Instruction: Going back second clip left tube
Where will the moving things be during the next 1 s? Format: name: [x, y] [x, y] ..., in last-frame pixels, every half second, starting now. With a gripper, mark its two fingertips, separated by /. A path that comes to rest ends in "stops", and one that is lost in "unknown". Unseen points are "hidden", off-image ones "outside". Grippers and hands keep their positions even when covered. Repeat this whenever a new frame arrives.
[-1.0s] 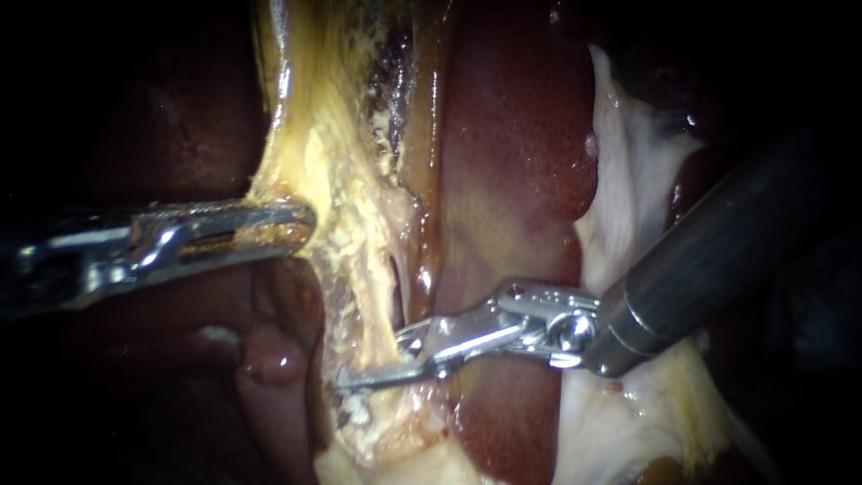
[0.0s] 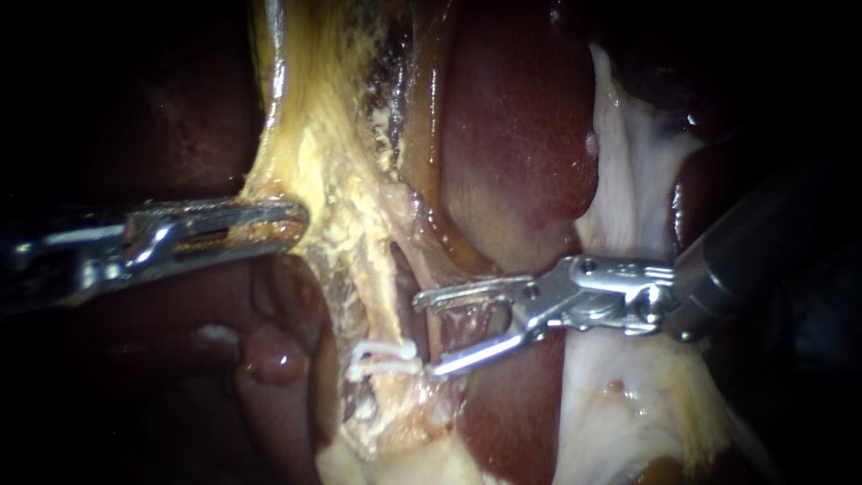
right gripper: [415, 300]/[428, 370] [481, 276]/[498, 354] [520, 224]/[536, 321]

